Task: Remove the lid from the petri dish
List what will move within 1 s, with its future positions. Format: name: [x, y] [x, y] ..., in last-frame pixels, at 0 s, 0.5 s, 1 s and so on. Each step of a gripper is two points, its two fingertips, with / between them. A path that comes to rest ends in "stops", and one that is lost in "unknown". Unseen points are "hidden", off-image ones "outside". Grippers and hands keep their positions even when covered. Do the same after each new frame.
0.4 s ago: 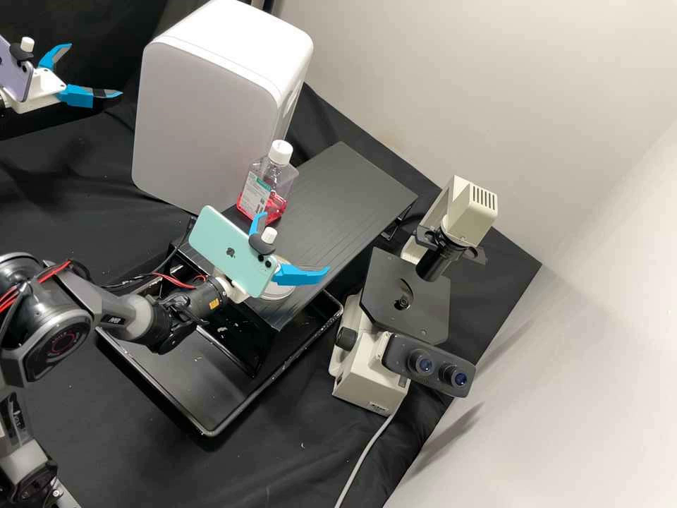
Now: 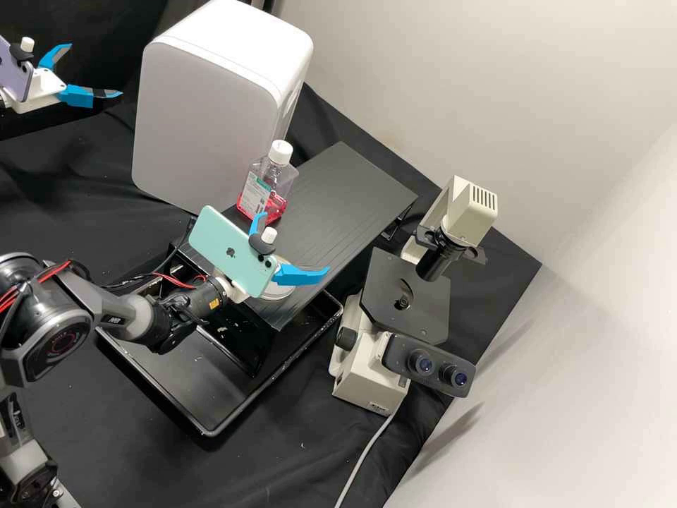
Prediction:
robot's left gripper: [114, 95]/[66, 52] [129, 115]/[88, 68] [136, 164]/[114, 107]

